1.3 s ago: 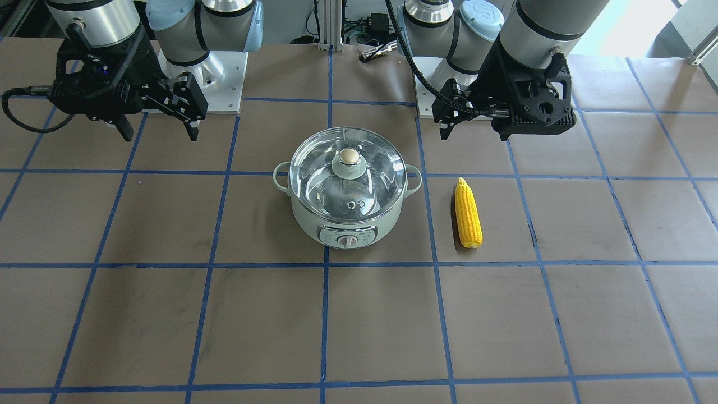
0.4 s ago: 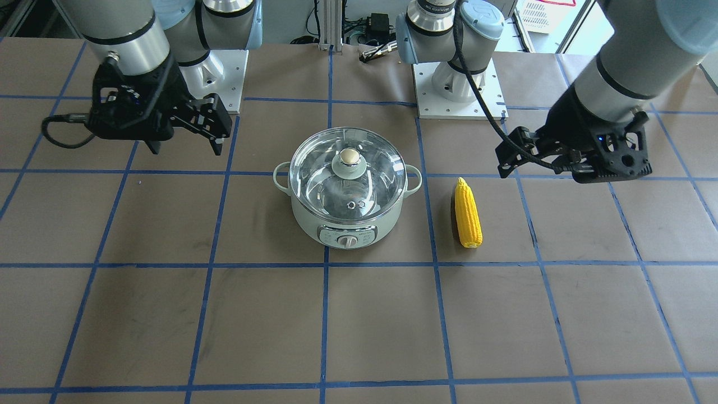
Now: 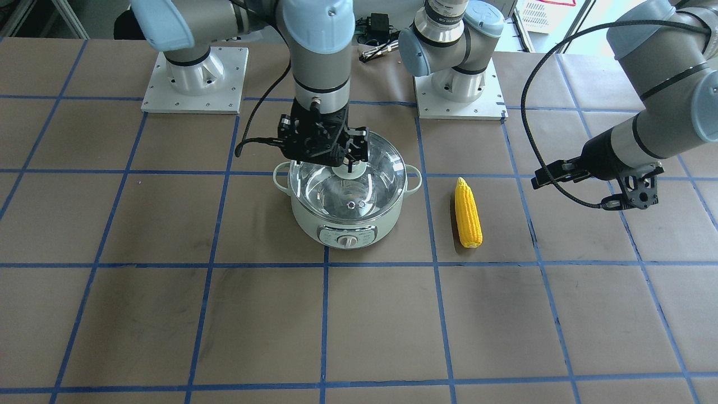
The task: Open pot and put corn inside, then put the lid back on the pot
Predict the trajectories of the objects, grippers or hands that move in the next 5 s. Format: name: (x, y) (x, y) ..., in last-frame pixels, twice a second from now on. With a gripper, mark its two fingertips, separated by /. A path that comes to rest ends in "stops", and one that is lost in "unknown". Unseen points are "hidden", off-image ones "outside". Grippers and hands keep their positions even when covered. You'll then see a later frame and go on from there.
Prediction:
glass pot lid: (348, 173) (348, 173) (348, 173) (340, 172) (313, 168) (285, 163) (237, 147) (199, 130) (196, 126) stops
yellow corn cob: (468, 213) (468, 213) (468, 213) (468, 213) (468, 213) (468, 213) (470, 213) (474, 214) (473, 206) (470, 197) (421, 189)
robot's left gripper: (572, 179)/(536, 185) (545, 188)/(508, 195) (497, 208)/(459, 202) (496, 221)/(459, 214) (498, 223)/(463, 223) (494, 222)/(460, 224) (485, 219)/(455, 221) (476, 221)/(462, 222) (487, 212)/(475, 213) (475, 201)/(461, 202) (410, 185)/(395, 185)
robot's right gripper: (342, 173)/(294, 164) (367, 179)/(324, 168) (362, 177)/(333, 170) (360, 175)/(336, 170) (357, 169)/(333, 166) (297, 156)/(269, 153) (222, 131)/(192, 130) (207, 117)/(176, 116) (206, 113)/(175, 111) stops

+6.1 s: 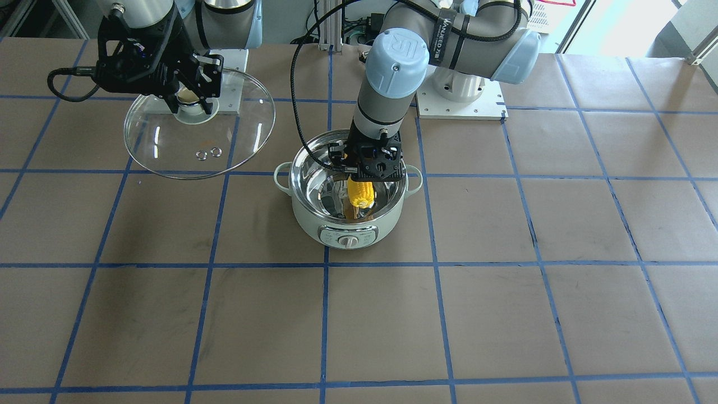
glass pot lid: (199, 123) (201, 123) (203, 123) (247, 133) (322, 152) (346, 167) (359, 176) (354, 174) (349, 173) stops
yellow corn cob: (360, 183) (351, 187) (343, 191) (339, 193) stops
robot's left gripper: (365, 178)/(350, 178) (368, 189)/(328, 190) (371, 184)/(328, 184) (431, 187)/(385, 187) (512, 153)/(463, 154) (536, 130)/(483, 131) (539, 130)/(486, 132) (538, 130)/(485, 133) (533, 134)/(481, 136) stops
robot's right gripper: (208, 112)/(178, 110) (208, 112)/(178, 110) (209, 112)/(179, 110) (243, 117)/(214, 115) (348, 151)/(323, 148) (372, 173)/(349, 168) (365, 178)/(342, 172) (360, 178)/(338, 172) stops

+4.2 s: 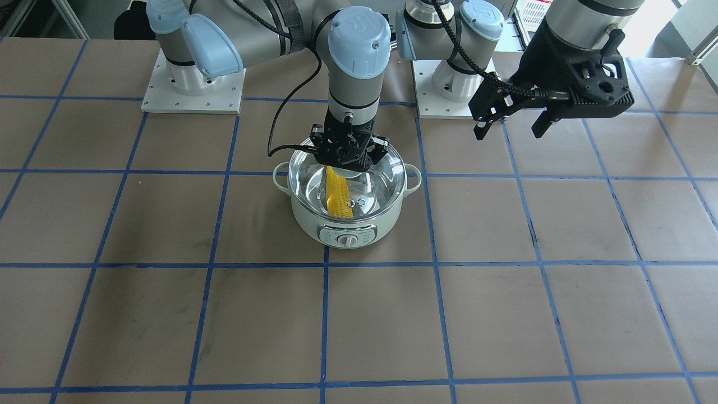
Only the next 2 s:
robot's right gripper: (356, 174)/(334, 169) (357, 174)/(335, 169) (357, 175)/(334, 170) (345, 162)/(297, 156) (237, 135)/(178, 133)

